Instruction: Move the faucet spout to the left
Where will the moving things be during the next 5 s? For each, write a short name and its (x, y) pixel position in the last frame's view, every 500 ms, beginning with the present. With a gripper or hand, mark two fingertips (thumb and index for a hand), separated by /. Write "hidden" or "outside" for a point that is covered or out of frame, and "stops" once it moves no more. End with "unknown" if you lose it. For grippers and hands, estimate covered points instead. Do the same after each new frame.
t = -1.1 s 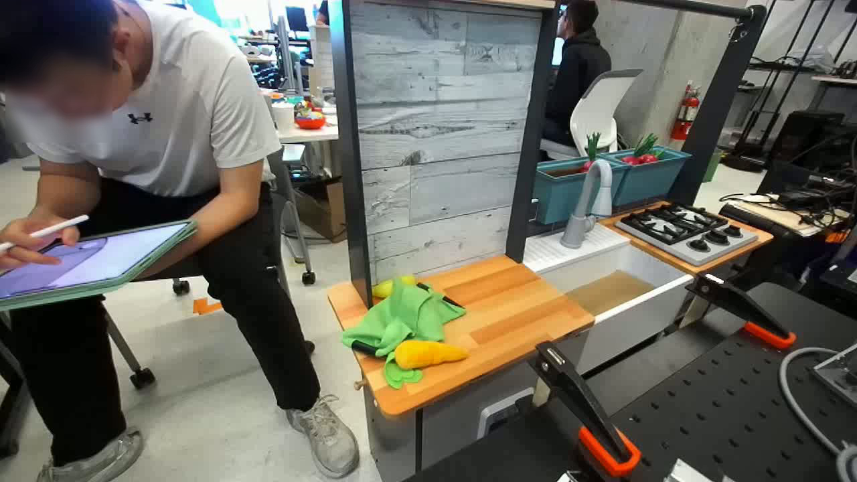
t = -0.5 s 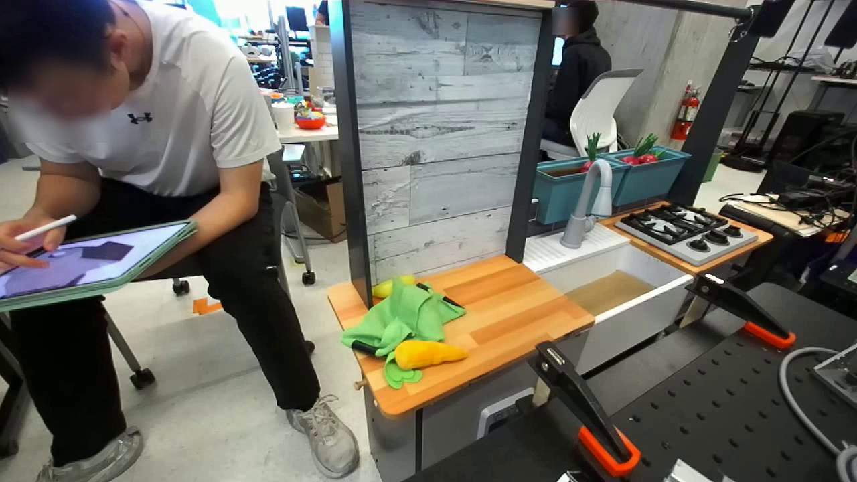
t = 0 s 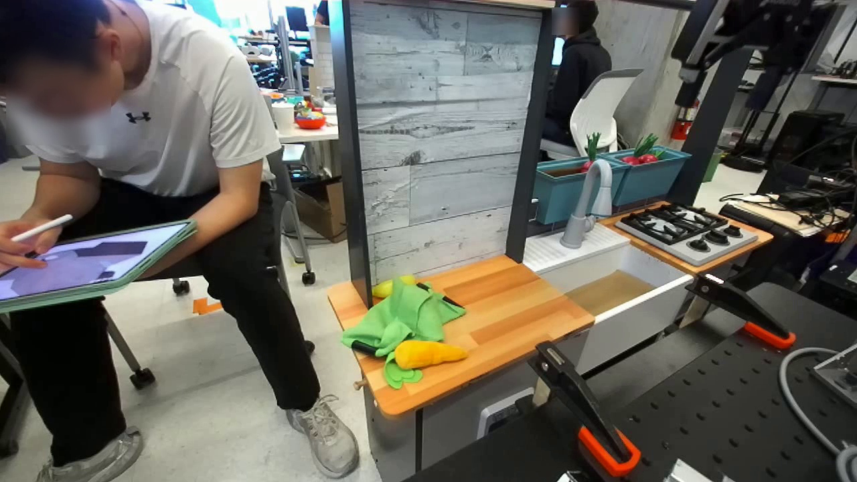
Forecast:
human hand on the left: (41, 249)/(46, 265) outside outside outside outside outside (128, 216)/(128, 225) (67, 197)/(54, 200) (87, 186)/(75, 190) (94, 179)/(77, 188) (107, 168)/(82, 182)
gripper: (751, 109)/(686, 107) (693, 146)/(638, 149) (672, 171)/(622, 173) (665, 177)/(616, 178) (667, 183)/(618, 184) (648, 190)/(601, 190) (628, 193)/(602, 193) (614, 193)/(601, 193) (612, 193)/(599, 193) (601, 193)/(588, 191) (586, 191)/(574, 189)

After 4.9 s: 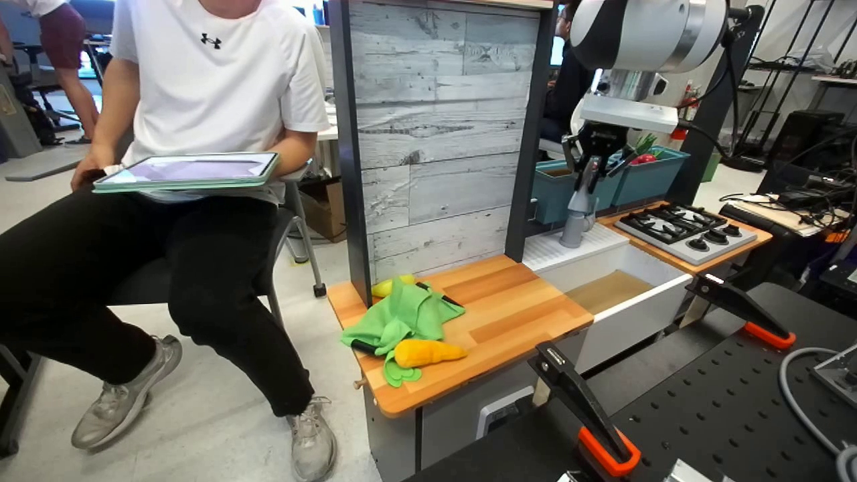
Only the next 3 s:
human hand on the left: (107, 170)/(79, 186) (104, 149)/(94, 155) (54, 91)/(43, 108) (110, 117)/(144, 141) (132, 129)/(180, 153) (137, 133)/(182, 155) (141, 137)/(183, 157)
gripper: (589, 192)/(577, 190) (569, 188)/(558, 185) (566, 202)/(543, 195) (568, 211)/(529, 200) (570, 207)/(531, 196) (583, 185)/(542, 175) (594, 169)/(552, 157)

